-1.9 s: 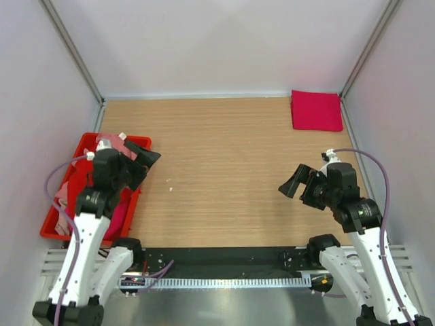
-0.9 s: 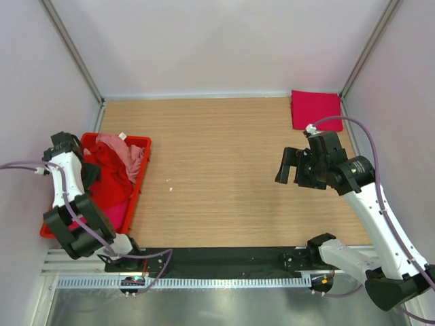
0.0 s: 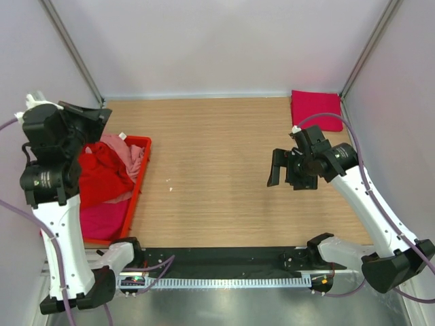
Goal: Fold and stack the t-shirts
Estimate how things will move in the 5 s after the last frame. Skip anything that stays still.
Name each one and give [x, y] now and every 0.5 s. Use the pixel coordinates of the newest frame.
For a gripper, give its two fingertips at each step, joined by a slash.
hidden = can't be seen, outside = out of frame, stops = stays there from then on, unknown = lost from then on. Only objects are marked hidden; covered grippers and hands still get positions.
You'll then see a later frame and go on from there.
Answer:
red t-shirt: [101, 174] [101, 174] [102, 169] [102, 164] [104, 155] [130, 150] [203, 162] [228, 174] [229, 175] [229, 175] [230, 184]
robot's left gripper: [107, 110]/[107, 110] [102, 154]/[118, 132] [97, 183]/[110, 165] [104, 167]/[104, 167] [88, 115]/[88, 115] [96, 65]/[96, 65] [219, 124]/[220, 123] [171, 158]/[189, 150] [175, 168]/[192, 167] [172, 159]/[190, 160] [181, 154]/[199, 154]
robot's right gripper: [269, 184]/[293, 188] [271, 185]/[295, 190] [269, 179]/[294, 183] [271, 181]/[296, 185] [269, 190]/[294, 196] [271, 185]/[295, 191] [273, 179]/[299, 183] [265, 196]/[288, 201] [254, 155]/[271, 158] [260, 151]/[270, 153] [264, 171]/[264, 172]

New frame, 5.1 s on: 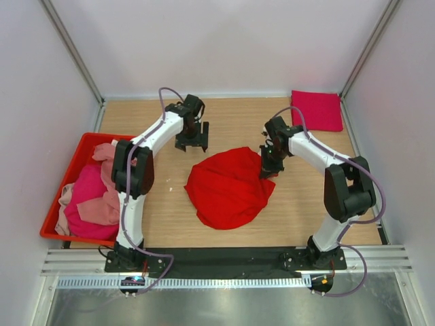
red t-shirt: [230, 187] [230, 189] [228, 183] [219, 154] [221, 169] [235, 176] [249, 182] [256, 185] [256, 185] [255, 184] [235, 179]
robot's left gripper: [187, 151]/[205, 151] [208, 163]/[217, 165] [210, 152]/[210, 152] [190, 104]/[190, 104] [173, 103]/[173, 103] [230, 71]/[230, 71] [197, 106]/[211, 99] [186, 176]/[201, 171] [156, 226]/[168, 218] [158, 225]/[171, 216] [163, 198]/[178, 192]
robot's right gripper: [262, 178]/[262, 178] [261, 180]/[261, 180] [264, 175]/[265, 175] [264, 180]/[264, 180] [277, 185]/[277, 185] [279, 165]/[280, 165] [294, 158]/[310, 162] [253, 207]/[270, 206] [240, 232]/[255, 226] [231, 218]/[231, 218] [217, 155]/[221, 161]

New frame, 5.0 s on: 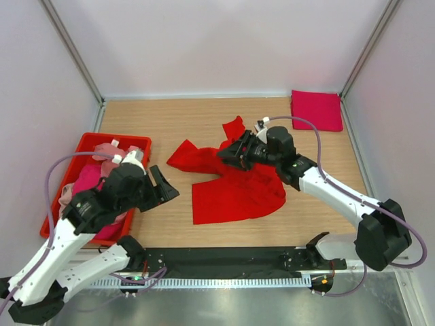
red t-shirt: [235, 179] [236, 179] [236, 179] [243, 177] [245, 176] [242, 175] [240, 175] stops
robot's left gripper: [163, 198]/[178, 192] [188, 189]/[201, 187] [199, 175]/[213, 176] [195, 171]/[195, 171] [170, 183]/[182, 186] [163, 177]/[181, 177] [144, 202]/[164, 197] [138, 208]/[158, 201] [136, 201]/[156, 194] [150, 199]/[167, 196] [166, 211]/[181, 210]
robot's right gripper: [217, 155]/[221, 161] [247, 187]/[258, 189] [251, 202]/[266, 204] [269, 200]/[277, 200] [288, 166]/[301, 167] [237, 186]/[251, 187] [193, 192]/[206, 191] [191, 196]/[196, 196] [177, 221]/[178, 221] [211, 195]/[228, 195] [261, 189]/[276, 192]

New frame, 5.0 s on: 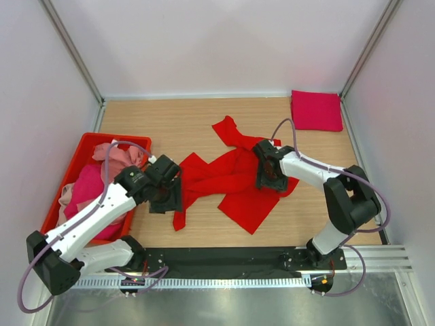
red t-shirt: [238, 176] [239, 172] [239, 172] [239, 172] [239, 172] [239, 172] [239, 172] [240, 171] [241, 167] [242, 158] [244, 148]
robot's left gripper: [166, 211]/[181, 210] [168, 229]/[180, 227] [175, 228]/[182, 226] [175, 226]/[181, 224] [179, 225]/[181, 225] [180, 222]/[180, 222] [180, 219]/[180, 219] [181, 214]/[181, 214] [176, 210]/[176, 210] [159, 166]/[159, 166] [146, 143]/[146, 143]
robot's right gripper: [262, 189]/[278, 192] [268, 178]/[283, 179] [276, 187]/[292, 189] [279, 194]/[294, 196] [275, 211]/[289, 215] [263, 222]/[273, 227] [262, 219]/[271, 223] [261, 219]/[268, 222] [267, 215]/[267, 215] [340, 167]/[340, 167] [371, 123]/[371, 123]

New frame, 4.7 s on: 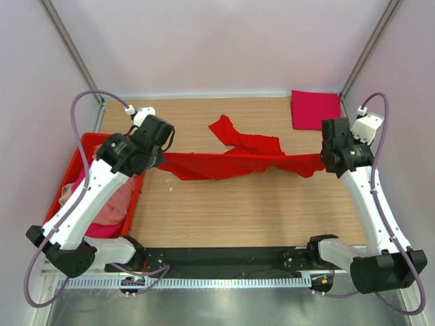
red t-shirt: [241, 156] [248, 141] [246, 125] [249, 109] [264, 114] [273, 174] [261, 209] [244, 201] [240, 175] [240, 176] [241, 182]
robot's left gripper: [152, 157]/[152, 157] [138, 122]/[138, 122] [133, 78]/[133, 78] [154, 52]/[154, 52] [123, 65]/[123, 65] [109, 107]/[109, 107] [167, 118]/[167, 118] [180, 132]/[180, 132] [166, 117]/[166, 117] [167, 123]/[167, 123] [165, 134]/[165, 134]
robot's right gripper: [360, 158]/[360, 158] [376, 93]/[376, 93] [369, 60]/[369, 60] [362, 20]/[362, 20] [429, 41]/[429, 41] outside [355, 93]/[355, 93] [308, 106]/[308, 106] [301, 83]/[301, 83] [295, 101]/[295, 101] [303, 122]/[303, 122]

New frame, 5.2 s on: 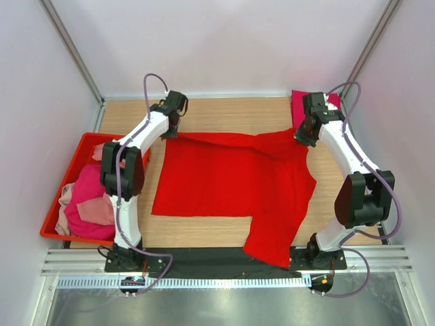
robot's left gripper: [164, 137]/[164, 137] [167, 151]/[167, 151] [163, 157]/[167, 158] [159, 151]/[175, 154] [170, 150]/[182, 152] [173, 154]/[176, 154] [168, 161]/[169, 161] stops
robot's right gripper: [301, 143]/[301, 143] [300, 149]/[300, 149] [302, 153]/[302, 153] [301, 168]/[301, 168] [298, 179]/[298, 179] [297, 176]/[297, 176] [298, 173]/[298, 173] [297, 184]/[297, 184] [295, 185]/[295, 185] [288, 194]/[288, 194] [287, 196]/[287, 196]

